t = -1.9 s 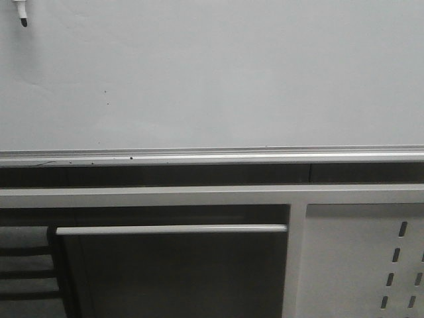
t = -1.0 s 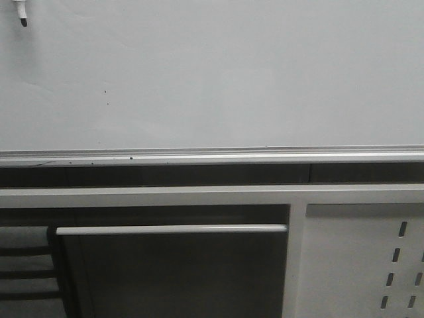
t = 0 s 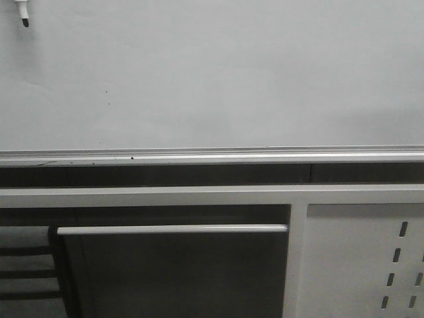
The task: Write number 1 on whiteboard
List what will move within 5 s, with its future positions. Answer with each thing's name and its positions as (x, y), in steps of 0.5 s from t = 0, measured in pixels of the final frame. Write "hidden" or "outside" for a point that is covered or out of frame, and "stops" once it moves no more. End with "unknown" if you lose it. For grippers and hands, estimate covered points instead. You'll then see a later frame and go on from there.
white marker with red magnet: (21, 11) (21, 11) (21, 11) (24, 15) (30, 22) (85, 39) (153, 59) (183, 64) (193, 62) (209, 36) (204, 12)

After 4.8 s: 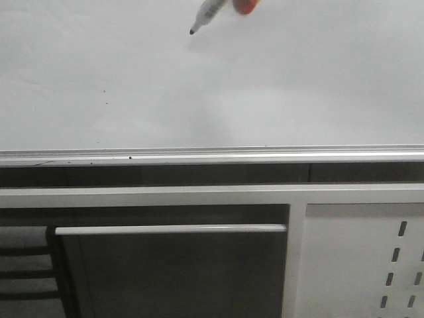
white marker with red magnet: (219, 9) (182, 15) (145, 21) (111, 23) (104, 25) (107, 26) (94, 24) (66, 16) (39, 9) (31, 7) (44, 11)

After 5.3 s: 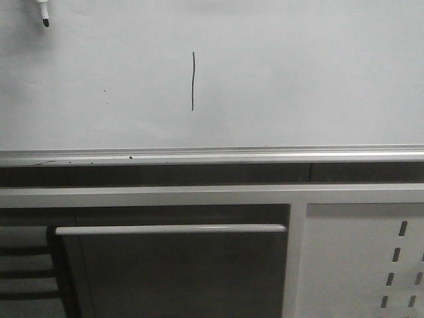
white marker with red magnet: (44, 11) (36, 11) stops

